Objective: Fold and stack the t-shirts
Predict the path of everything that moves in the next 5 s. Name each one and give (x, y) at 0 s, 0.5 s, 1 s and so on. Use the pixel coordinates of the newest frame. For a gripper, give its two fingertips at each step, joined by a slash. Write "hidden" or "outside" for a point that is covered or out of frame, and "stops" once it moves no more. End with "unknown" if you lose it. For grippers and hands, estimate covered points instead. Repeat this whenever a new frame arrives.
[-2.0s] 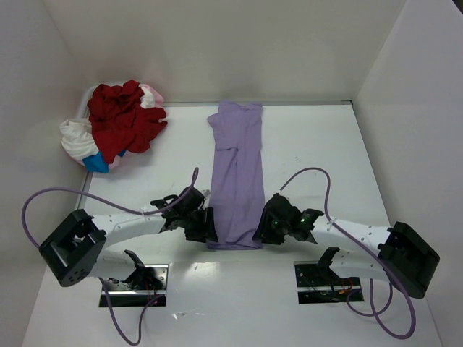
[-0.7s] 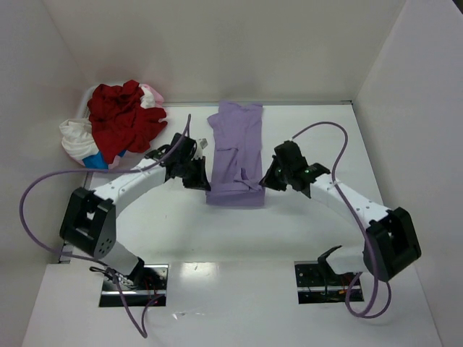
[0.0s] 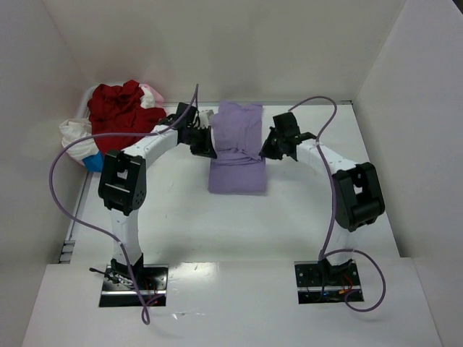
left gripper: (216, 158)/(213, 157) (217, 156)/(213, 156) (220, 145)/(204, 147) (223, 161)/(211, 162) (230, 179)/(221, 180) (231, 180)/(222, 181) (231, 180)/(222, 181) (231, 162)/(221, 163) (227, 150)/(216, 152) (227, 159)/(213, 161) (227, 173)/(210, 174)
right gripper: (260, 155)/(263, 157) (257, 155)/(260, 157) (255, 145)/(266, 152) (253, 148)/(260, 151) (240, 167)/(246, 168) (240, 158)/(243, 160) (249, 128)/(253, 130) (254, 128)/(262, 132) (257, 149)/(264, 152) (255, 160)/(264, 163) (252, 171)/(265, 175)

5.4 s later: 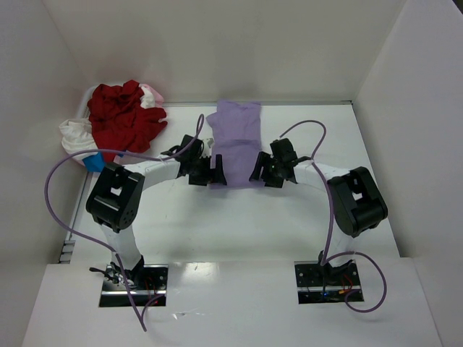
purple t-shirt: (237, 146) (237, 146) (237, 148) (236, 158) (234, 166) (234, 160) (234, 153) stops
left gripper: (226, 184)/(207, 185) (221, 184)/(211, 185) (216, 188)/(213, 188) (212, 196)/(210, 196) (210, 188)/(207, 188) (210, 151)/(207, 151) (213, 127)/(209, 127) (211, 121)/(199, 122) (222, 125)/(210, 125) (219, 136)/(211, 136) (221, 124)/(216, 125)
right gripper: (250, 180)/(265, 186) (255, 182)/(263, 185) (257, 188)/(260, 190) (256, 197)/(259, 199) (255, 190)/(259, 192) (258, 159)/(261, 161) (257, 134)/(260, 137) (256, 128)/(269, 136) (260, 123)/(272, 130) (260, 128)/(268, 131) (258, 125)/(263, 127)

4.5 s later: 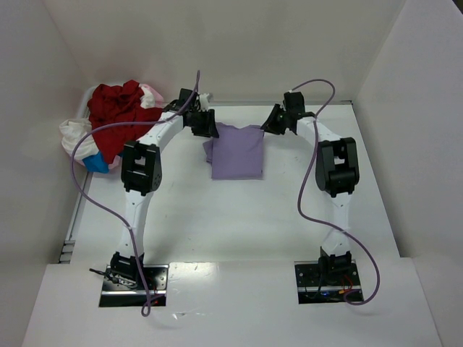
purple t-shirt: (236, 152) (236, 152) (236, 152) (236, 152) (236, 152) (236, 152) (236, 152) (234, 149) (234, 138) (235, 133) (235, 132)
left gripper: (218, 137)/(211, 137) (221, 124)/(216, 125) (221, 130)/(212, 130) (219, 136)/(212, 136) (219, 127)/(216, 128) (220, 128)/(209, 129) (219, 131)/(210, 132) (217, 127)/(214, 127) (218, 110)/(215, 111) (220, 106)/(217, 107) (217, 107)/(210, 107)
right gripper: (260, 128)/(268, 132) (258, 125)/(263, 127) (260, 125)/(267, 129) (260, 134)/(266, 137) (258, 128)/(262, 130) (257, 125)/(263, 128) (257, 127)/(262, 130) (257, 127)/(260, 129) (257, 113)/(260, 115) (258, 106)/(262, 108) (260, 110)/(269, 114)

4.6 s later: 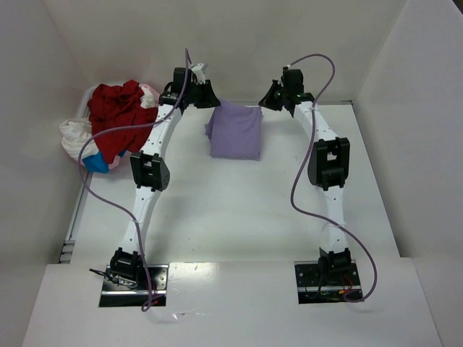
purple t-shirt: (235, 132) (236, 133) (236, 134) (236, 134) (236, 134) (237, 137) (242, 148) (254, 163) (260, 166) stops
left gripper: (221, 105)/(218, 106) (215, 108)/(207, 107) (211, 113)/(198, 112) (211, 141)/(197, 140) (213, 151)/(198, 151) (215, 153)/(199, 154) (215, 157)/(199, 157) (216, 161)/(198, 160) (218, 164)/(202, 162) (221, 165)/(209, 163) (221, 166)/(210, 164)
right gripper: (258, 104)/(262, 106) (261, 112)/(271, 117) (262, 121)/(278, 128) (253, 136)/(270, 142) (250, 147)/(262, 151) (251, 155)/(259, 157) (258, 167)/(262, 168) (271, 178)/(280, 182) (279, 171)/(293, 178) (275, 159)/(282, 161) (272, 156)/(276, 157)

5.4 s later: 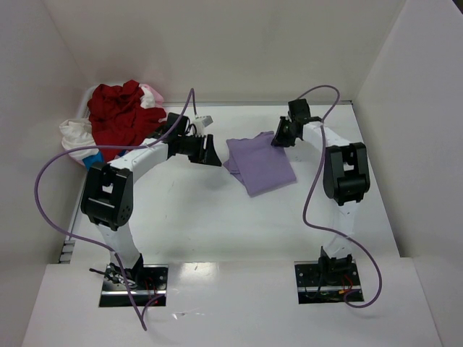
left gripper: (221, 166)/(210, 164) (223, 166)/(207, 164) (225, 166)/(208, 168) (227, 167)/(210, 173) (231, 168)/(213, 175) (236, 168)/(216, 175) (236, 168)/(217, 174) (235, 170)/(216, 176) (230, 168)/(213, 174) (222, 164)/(210, 171) (222, 168)/(210, 175)
right gripper: (271, 145)/(275, 146) (269, 144)/(273, 145) (271, 146)/(279, 149) (273, 150)/(286, 155) (275, 154)/(289, 159) (277, 157)/(289, 162) (269, 163)/(286, 170) (264, 165)/(283, 174) (268, 160)/(288, 170) (274, 153)/(293, 163) (270, 159)/(288, 168)

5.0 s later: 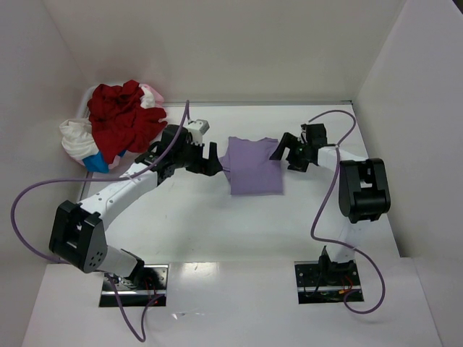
purple t-shirt: (255, 166) (255, 166) (255, 163) (257, 154) (287, 135) (307, 135) (315, 137) stops
right gripper: (270, 159)/(288, 168) (264, 157)/(281, 166) (265, 157)/(280, 163) (271, 149)/(277, 151) (303, 135)/(308, 138) (324, 139)/(327, 142) (330, 143)/(333, 147) (326, 129)/(341, 147) (311, 143)/(328, 161) (308, 150)/(325, 169) (310, 156)/(318, 167)

